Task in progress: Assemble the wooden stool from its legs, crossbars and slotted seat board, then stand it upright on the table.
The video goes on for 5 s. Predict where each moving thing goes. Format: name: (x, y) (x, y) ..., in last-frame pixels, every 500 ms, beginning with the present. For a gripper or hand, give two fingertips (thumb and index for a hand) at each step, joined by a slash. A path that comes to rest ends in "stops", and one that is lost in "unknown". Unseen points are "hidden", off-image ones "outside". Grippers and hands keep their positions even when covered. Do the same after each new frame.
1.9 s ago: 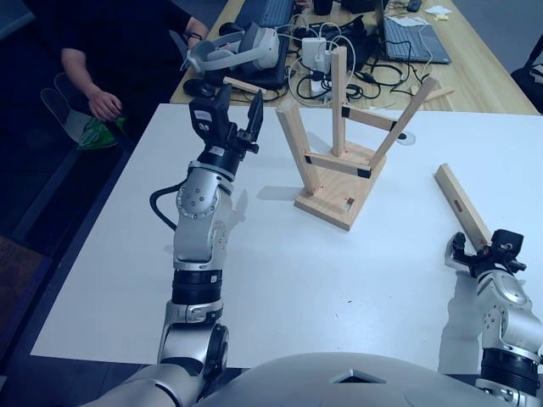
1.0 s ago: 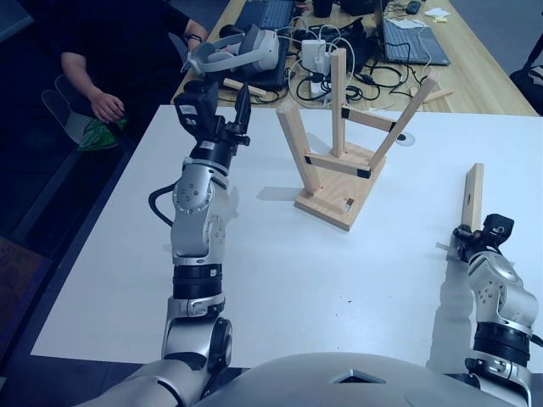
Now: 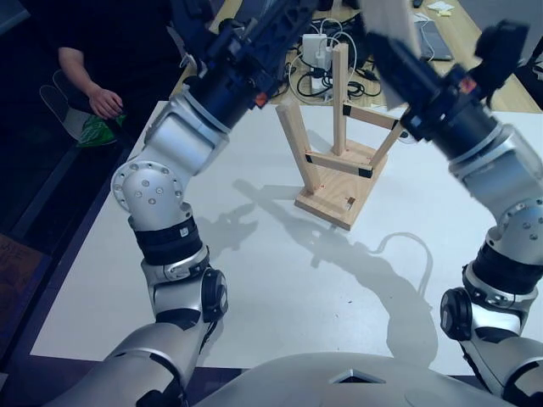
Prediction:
wooden leg with slot: (382, 10) (327, 49) (333, 54) (277, 24) (288, 114) (309, 141) (316, 141) (346, 118) (417, 63) (460, 86) (460, 152)
partly assembled wooden stool: (344, 153) (344, 153) (344, 153) (344, 153) (344, 153) (344, 153) (344, 153) (344, 153) (344, 153) (352, 154) (360, 156)
left gripper: (284, 0)/(327, 0) (314, 0)/(341, 0) (331, 0)/(344, 3) (276, 0)/(288, 0) (293, 140)/(305, 170) (300, 169)/(310, 197) (307, 170)/(317, 196) (298, 146)/(312, 167) (270, 94)/(293, 102) (287, 107)/(307, 118) (304, 130)/(319, 143)
right gripper: (367, 34)/(386, 30) (322, 94)/(344, 92) (325, 103)/(350, 103) (378, 136)/(389, 115) (334, 86)/(334, 65) (302, 121)/(321, 87) (289, 128)/(295, 108) (334, 98)/(341, 86) (447, 28)/(462, 25) (488, 53)/(506, 56) (474, 125)/(491, 130)
hand on the left: (122, 103)/(120, 112) (107, 73)/(108, 85) outside outside outside outside (170, 42)/(164, 35) (170, 40)/(163, 33) (166, 36)/(160, 29) stops
hand on the right: outside outside outside outside outside (180, 44)/(182, 51) (173, 34)/(172, 42) (172, 32)/(171, 40) (170, 27)/(168, 35) stops

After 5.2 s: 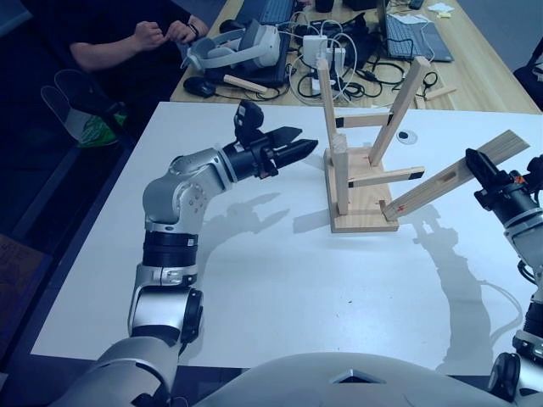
wooden leg with slot: (454, 176) (446, 170) (439, 165) (437, 165) (435, 165) (432, 166) (427, 169) (420, 174) (415, 172) (411, 168) (410, 166)
partly assembled wooden stool: (361, 157) (359, 158) (356, 159) (356, 159) (356, 160) (355, 161) (350, 165) (341, 171) (336, 169) (334, 164) (334, 161)
left gripper: (302, 131)/(318, 142) (286, 113)/(304, 119) (273, 99)/(294, 101) (277, 96)/(298, 97) (279, 95)/(301, 95) (279, 96)/(302, 96) (278, 98)/(301, 98) (276, 101)/(299, 101) (274, 102)/(297, 101) stops
right gripper: (467, 149)/(484, 155) (453, 145)/(470, 150) (440, 143)/(458, 146) (436, 144)/(454, 146) (431, 146)/(453, 147) (426, 150)/(453, 148) (418, 155)/(451, 151) (407, 163)/(443, 155) (402, 161)/(438, 154) (398, 156)/(441, 139) (395, 154)/(443, 131)

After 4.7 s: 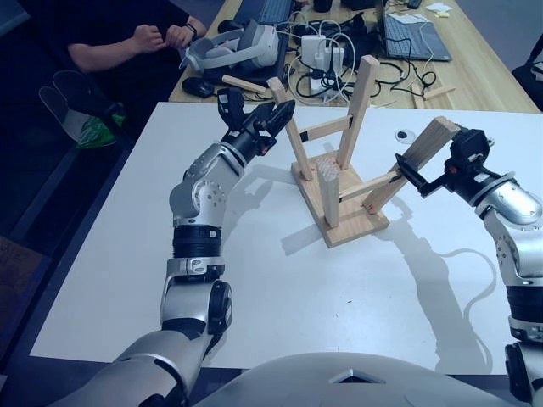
partly assembled wooden stool: (333, 162) (335, 160) (336, 159) (338, 158) (338, 158) (338, 158) (338, 158) (339, 158) (340, 158) (343, 159) (345, 163)
left gripper: (274, 103)/(294, 101) (275, 103)/(295, 102) (276, 104)/(296, 102) (277, 107)/(298, 108) (281, 123)/(301, 138) (285, 139)/(305, 167) (317, 159)/(339, 192) (342, 156)/(362, 187) (350, 153)/(370, 170) (354, 156)/(374, 173) (357, 160)/(376, 178)
right gripper: (396, 154)/(444, 130) (394, 153)/(443, 132) (391, 152)/(441, 134) (391, 148)/(441, 134) (399, 134)/(444, 124) (407, 121)/(447, 115) (406, 119)/(446, 113) (411, 118)/(449, 115) (424, 126)/(445, 122) (427, 134)/(446, 132) (427, 146)/(447, 142)

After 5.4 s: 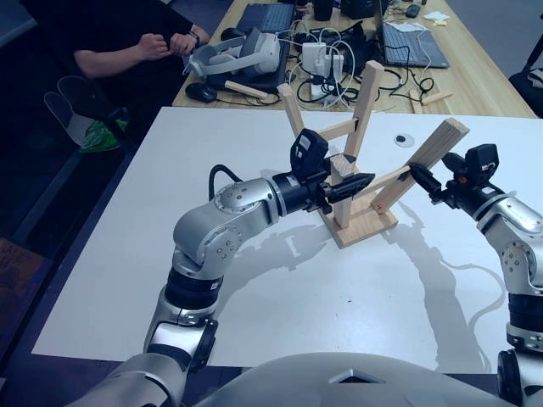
wooden leg with slot: (418, 167) (418, 163) (417, 162) (417, 163) (417, 159) (417, 156) stops
partly assembled wooden stool: (344, 164) (344, 159) (343, 159) (343, 159) (343, 157) (344, 156) stops
left gripper: (356, 159)/(375, 176) (356, 153)/(375, 170) (355, 152)/(373, 168) (355, 152)/(374, 169) (356, 150)/(375, 166) (357, 149)/(377, 164) (358, 147)/(378, 162) (359, 146)/(379, 160) (357, 126)/(389, 148) (138, 69)/(215, 82) (82, 56)/(173, 62)
right gripper: (410, 165)/(441, 155) (407, 147)/(454, 130) (388, 237)/(408, 220) (382, 227)/(399, 209) (391, 171)/(405, 159) (401, 114)/(412, 109) (405, 80)/(414, 79) (400, 79)/(409, 78) (398, 66)/(406, 65) (344, 60)/(349, 55) (295, 69)/(300, 63)
hand on the left: (172, 53)/(165, 45) (169, 47)/(163, 39) (167, 47)/(161, 40) (169, 49)/(163, 41) (169, 48)/(163, 40) (170, 47)/(164, 39) (182, 43)/(180, 36) (212, 35)/(221, 27) (221, 19)/(235, 9) (187, 3)/(195, 1) outside
hand on the right: (174, 42)/(172, 50) (171, 36)/(170, 45) (169, 37)/(168, 46) (171, 38)/(170, 47) (172, 37)/(170, 45) (172, 35)/(171, 44) (172, 34)/(171, 43) outside (195, 8)/(204, 3) (192, 2)/(193, 1) outside

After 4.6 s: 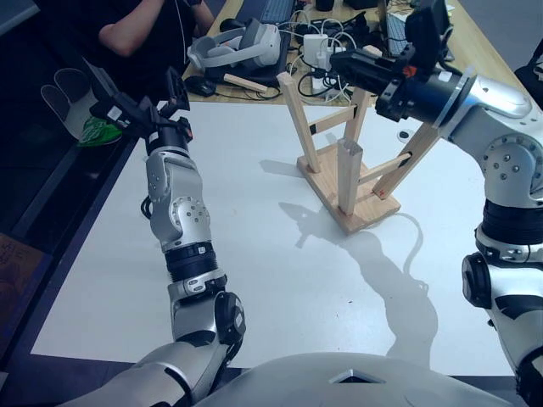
wooden leg with slot: (417, 152) (417, 152) (419, 151) (419, 151) (412, 155) (412, 154) (412, 155) (445, 176) (462, 172) (458, 171) (454, 173)
partly assembled wooden stool: (345, 152) (345, 152) (346, 152) (346, 152) (343, 152) (344, 151) (344, 151) (377, 158) (382, 163) stops
left gripper: (83, 58)/(171, 67) (82, 56)/(174, 60) (81, 55)/(182, 61) (81, 56)/(185, 62) (80, 59)/(187, 62) (81, 56)/(188, 59) (81, 55)/(193, 57) (83, 55)/(193, 57) (231, 120)/(275, 125) (297, 226)/(303, 228) (309, 227)/(313, 230)
right gripper: (330, 59)/(334, 54) (287, 71)/(291, 65) (309, 78)/(313, 73) (509, 0)/(516, 0) (447, 74)/(454, 71) (321, 0)/(328, 0) (238, 151)/(241, 147) (410, 138)/(416, 136) outside (471, 220)/(476, 216) (430, 214)/(434, 209)
hand on the left: (180, 0)/(187, 0) outside outside outside outside outside outside outside (193, 3)/(194, 0) (231, 31)/(243, 24) (232, 36)/(244, 31)

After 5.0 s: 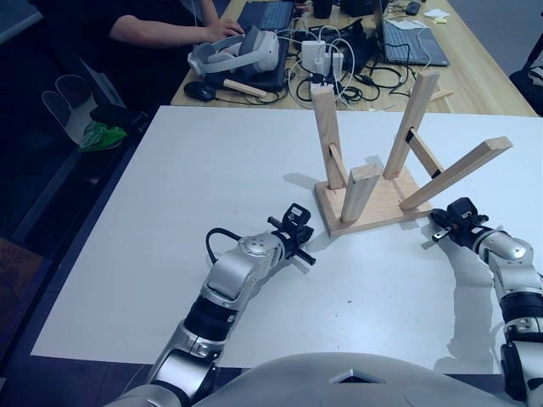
wooden leg with slot: (454, 173) (435, 180) (431, 181) (430, 181) (426, 178) (422, 161) (417, 141) (412, 121) (407, 111) (403, 111) (399, 113)
partly assembled wooden stool: (378, 164) (368, 165) (366, 165) (365, 165) (363, 163) (360, 157) (357, 151) (354, 146) (353, 143) (351, 146) (350, 149)
left gripper: (309, 227)/(313, 230) (302, 220)/(307, 222) (301, 218)/(305, 220) (301, 217)/(305, 218) (297, 214)/(301, 216) (291, 205)/(295, 207) (288, 194)/(292, 196) (284, 182)/(288, 184) (282, 173)/(286, 176) (282, 170)/(286, 172) (282, 168)/(286, 170)
right gripper: (430, 214)/(434, 209) (416, 223)/(419, 219) (413, 223)/(416, 218) (413, 221)/(415, 216) (410, 221)/(413, 216) (410, 219)/(413, 214) (411, 209)/(414, 204) (411, 200)/(415, 195) (412, 192)/(415, 188) (413, 188)/(416, 184) (414, 185)/(417, 181)

